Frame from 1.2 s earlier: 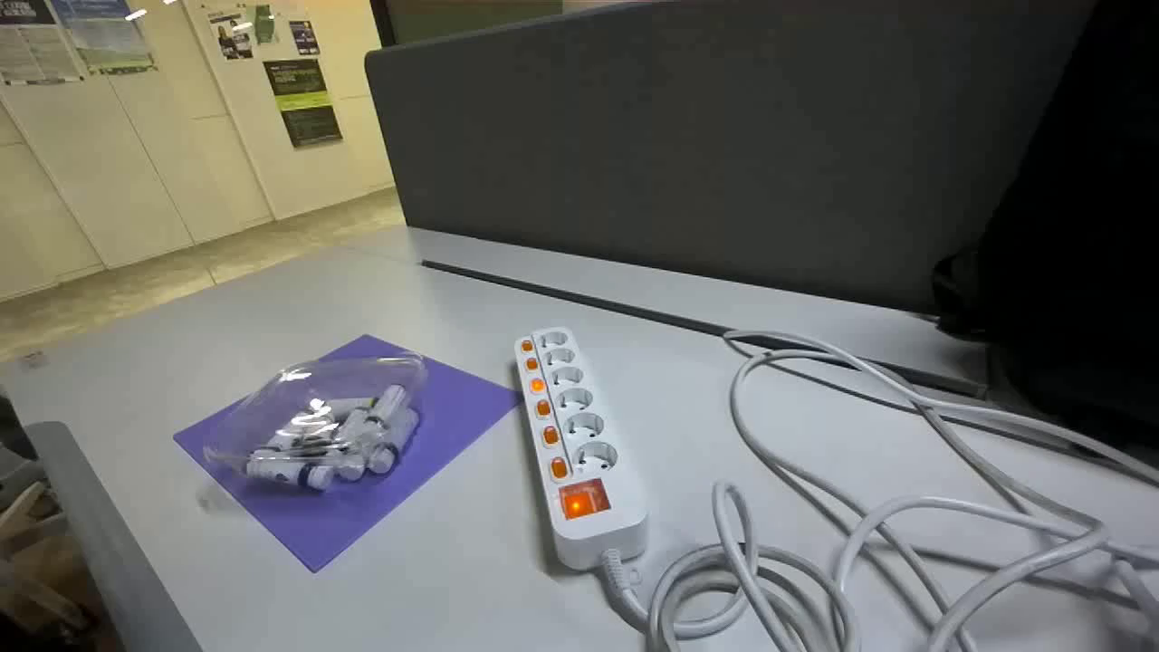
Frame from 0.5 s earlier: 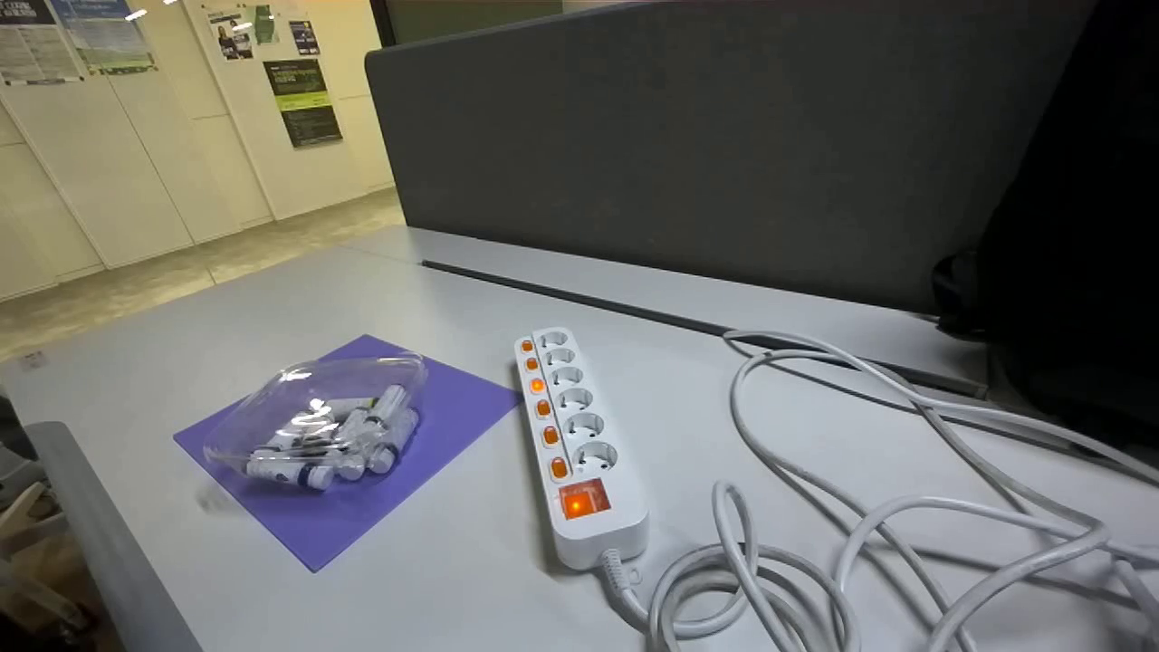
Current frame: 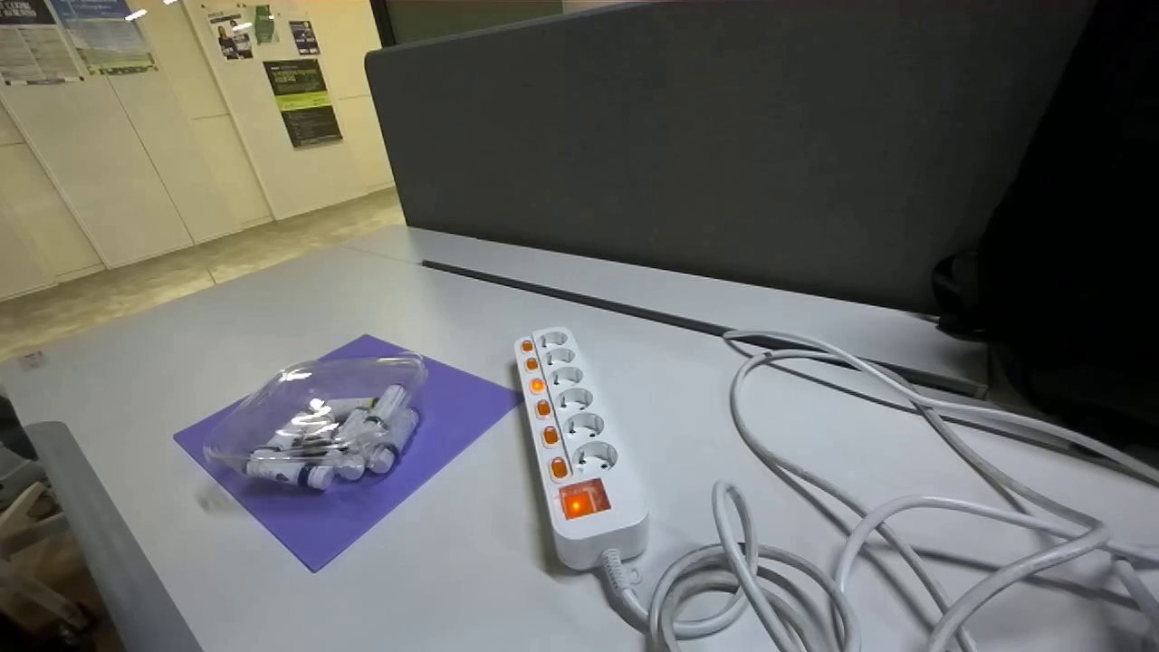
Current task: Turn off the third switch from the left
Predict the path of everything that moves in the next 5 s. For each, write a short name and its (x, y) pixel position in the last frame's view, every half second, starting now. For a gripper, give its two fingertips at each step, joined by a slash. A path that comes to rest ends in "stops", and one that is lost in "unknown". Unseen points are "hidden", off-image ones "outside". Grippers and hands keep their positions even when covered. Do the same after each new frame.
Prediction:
black robot gripper: outside (380, 58)/(444, 58) (436, 186)/(467, 188) (465, 249)/(480, 253) (480, 278)/(489, 282) (521, 337)/(526, 341) (537, 379)/(540, 383) (536, 383)/(540, 386) (535, 368)/(538, 372) (536, 371)/(539, 375) (535, 379)/(538, 382)

